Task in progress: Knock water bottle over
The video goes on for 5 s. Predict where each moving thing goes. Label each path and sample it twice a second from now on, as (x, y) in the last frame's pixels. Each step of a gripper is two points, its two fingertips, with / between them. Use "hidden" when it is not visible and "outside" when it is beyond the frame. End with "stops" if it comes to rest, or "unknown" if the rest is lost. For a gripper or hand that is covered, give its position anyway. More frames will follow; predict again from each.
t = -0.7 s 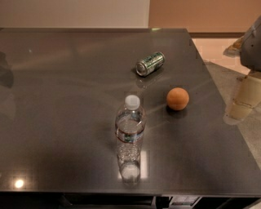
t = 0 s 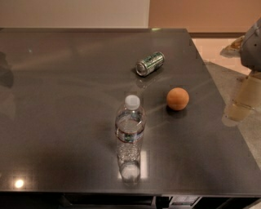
clear plastic water bottle: (130, 131) (130, 131) (130, 131) (130, 131) (130, 131) (130, 131) (130, 131) (130, 129) (130, 128) (129, 115) (124, 100)
robot gripper with cream fingers: (228, 122)/(221, 53) (204, 129)/(201, 56) (181, 135)/(180, 59) (156, 146)/(158, 66) (138, 161)/(140, 78) (129, 171)/(131, 86) (125, 173)/(128, 89) (122, 154)/(126, 97) (119, 134)/(124, 105) (118, 122)/(121, 94) (113, 109)/(112, 82)

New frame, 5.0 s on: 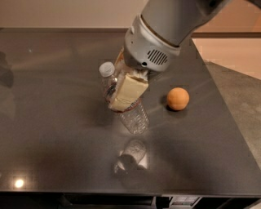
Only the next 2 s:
clear plastic water bottle: (124, 100) (120, 103) (124, 105) (130, 107) (132, 109)
robot gripper with cream fingers: (113, 109)/(112, 82) (112, 114)/(111, 88) (117, 118)/(114, 93) (123, 121)/(120, 97) (126, 125)/(122, 100)

